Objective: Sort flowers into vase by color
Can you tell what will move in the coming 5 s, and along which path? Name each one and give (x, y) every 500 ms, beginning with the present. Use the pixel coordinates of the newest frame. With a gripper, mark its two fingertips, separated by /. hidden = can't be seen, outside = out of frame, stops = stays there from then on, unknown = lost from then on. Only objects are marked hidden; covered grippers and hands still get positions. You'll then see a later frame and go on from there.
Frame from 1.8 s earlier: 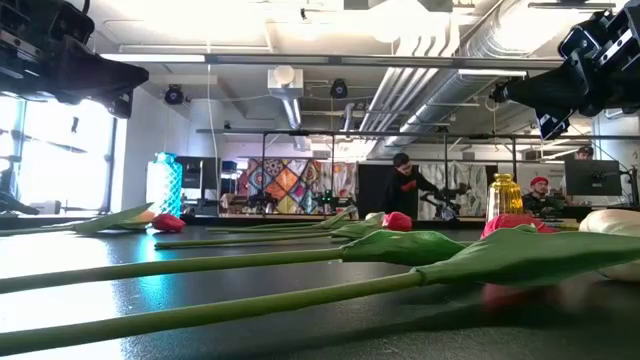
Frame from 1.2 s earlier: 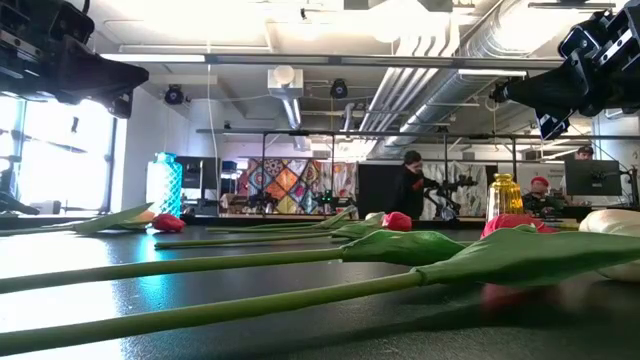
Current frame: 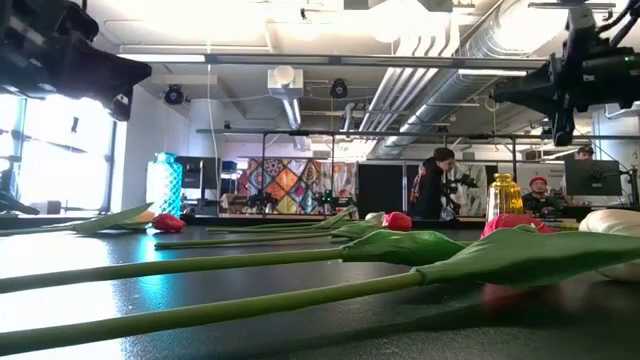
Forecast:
purple tulip: (322, 221) (322, 221) (322, 221) (322, 221) (322, 221) (322, 221) (322, 221) (322, 221) (320, 222) (335, 134) (393, 20)
left gripper: (151, 71)/(148, 69) (174, 90)/(172, 85) (204, 104)/(203, 97) (241, 138)/(242, 131) (277, 169)/(276, 164) (313, 199)/(309, 197) (318, 210)/(312, 209) (315, 223)/(306, 220) (309, 227)/(306, 225) (330, 137)/(328, 134) (384, 33)/(382, 30)
right gripper: (493, 94)/(495, 97) (482, 110)/(484, 113) (470, 118)/(472, 121) (474, 107)/(476, 110) (483, 104)/(487, 107) (492, 101)/(497, 105) (482, 110)/(497, 122) (472, 111)/(488, 125) (470, 108)/(478, 116) (436, 66)/(446, 82) (410, 4)/(418, 39)

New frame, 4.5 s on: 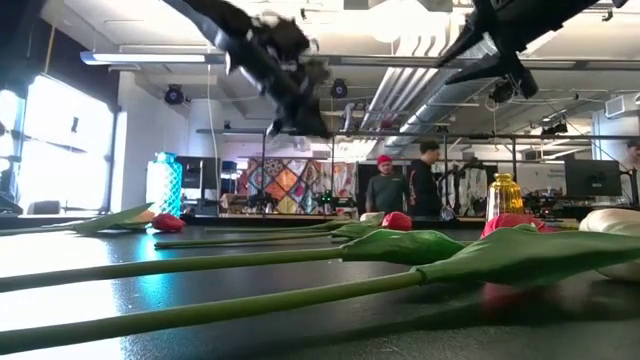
purple tulip: (335, 134) (393, 20) (392, 14) (390, 12) (434, 22) (480, 72) (503, 72) (508, 79) (502, 102) (501, 116) (503, 120)
left gripper: (330, 137)/(328, 134) (384, 33)/(382, 30) (395, 14)/(393, 11) (396, 15)/(394, 11) (390, 39)/(384, 54) (377, 66)/(368, 82) (373, 74)/(364, 88) (375, 92)/(366, 106) (377, 102)/(368, 116) stops
right gripper: (436, 66)/(446, 82) (410, 4)/(418, 39) (402, 0)/(408, 17) (396, 3)/(397, 8) (417, 42)/(418, 46) (477, 77)/(481, 81) (498, 81)/(502, 85) (501, 93)/(506, 95) (494, 99)/(506, 101) (494, 95)/(511, 98) (497, 89)/(515, 92)

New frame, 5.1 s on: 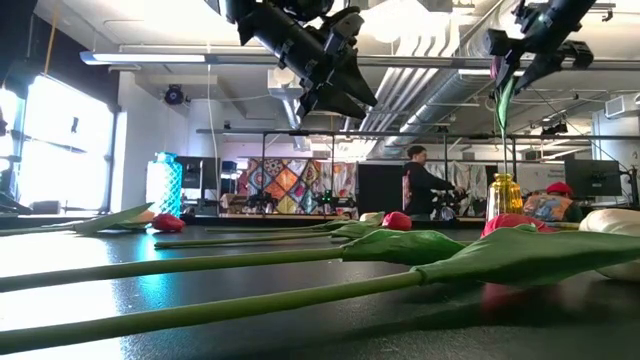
purple tulip: (503, 120) (504, 122) (528, 127) stops
left gripper: (376, 104)/(366, 117) (373, 108)/(363, 121) (370, 111)/(360, 126) (372, 108)/(362, 124) (369, 134)/(359, 147) (362, 200)/(350, 204) (347, 238)/(336, 236) (342, 240)/(338, 238) (420, 212)/(407, 216) (504, 182)/(481, 192) (579, 187)/(544, 203)
right gripper: (497, 88)/(515, 91) (499, 67)/(518, 72) (495, 27)/(511, 38) (491, 20)/(502, 34) (485, 40)/(494, 60) (478, 47)/(490, 69) (475, 48)/(487, 70) outside outside (528, 18)/(539, 37) (528, 18)/(540, 37)

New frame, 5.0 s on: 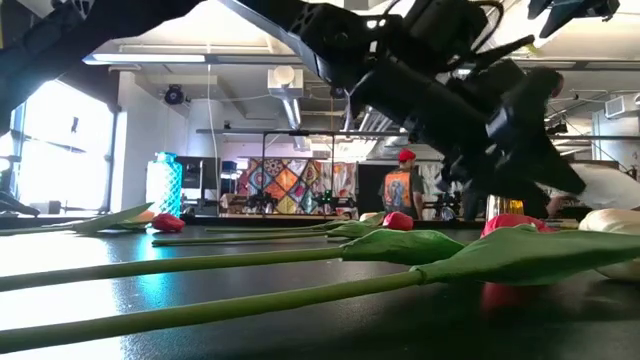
purple tulip: hidden hidden hidden (552, 170) (480, 65) (475, 14) hidden hidden (514, 50) (508, 62) (503, 84)
left gripper: (584, 189)/(548, 206) (574, 244)/(552, 245) (556, 242)/(549, 240) (529, 173)/(525, 171) (476, 67)/(473, 64) (468, 10)/(465, 9) (464, 0)/(461, 0) (456, 16)/(452, 19) (445, 55)/(439, 66) (439, 72)/(432, 84) (430, 81)/(423, 93)
right gripper: (528, 18)/(540, 37) (529, 18)/(541, 37) (528, 14)/(540, 32) (520, 0)/(529, 12) (514, 0)/(521, 9) (514, 0)/(521, 9) outside outside (503, 60)/(509, 58) (498, 71)/(504, 69) (495, 91)/(502, 90)

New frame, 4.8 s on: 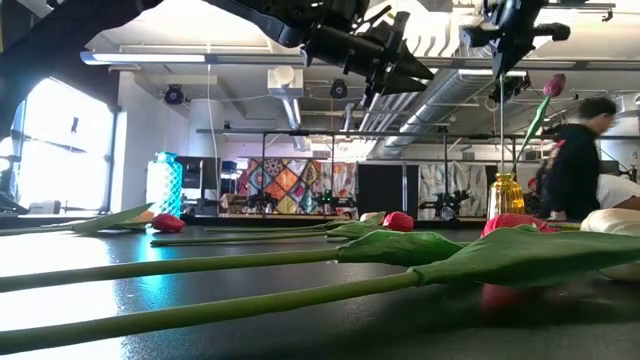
purple tulip: (504, 72) (502, 102) (510, 122) (525, 125) stops
left gripper: (434, 77)/(427, 89) (425, 88)/(418, 98) (423, 94)/(415, 103) (425, 93)/(418, 103) (444, 81)/(437, 94) (465, 67)/(456, 83) (492, 41)/(477, 64) (520, 16)/(497, 45) (545, 0)/(523, 8) (548, 0)/(526, 2) (548, 0)/(526, 2)
right gripper: (495, 78)/(501, 76) (494, 111)/(504, 110) (498, 100)/(521, 92) (492, 55)/(513, 58) (487, 29)/(505, 41) (490, 10)/(508, 29) (528, 18)/(558, 38) (565, 26)/(608, 48) outside outside outside

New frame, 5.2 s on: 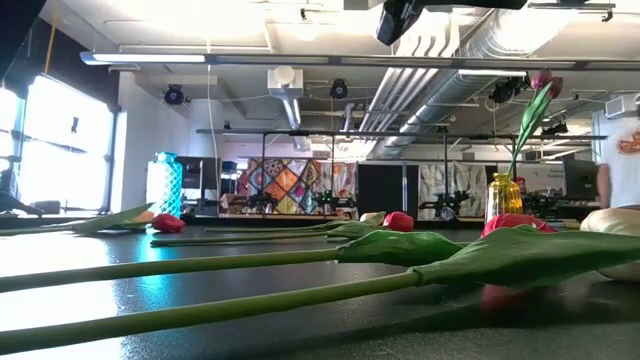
purple tulip: hidden hidden (605, 40) (578, 27) (551, 14) (540, 18) (525, 50) (490, 69) hidden hidden (398, 8)
left gripper: (548, 0)/(526, 2) (550, 0)/(528, 0) outside outside outside (528, 18)/(522, 17) (497, 50)/(493, 48) (461, 50)/(457, 49) (440, 8)/(436, 8) (431, 0)/(426, 0) (425, 0)/(421, 0)

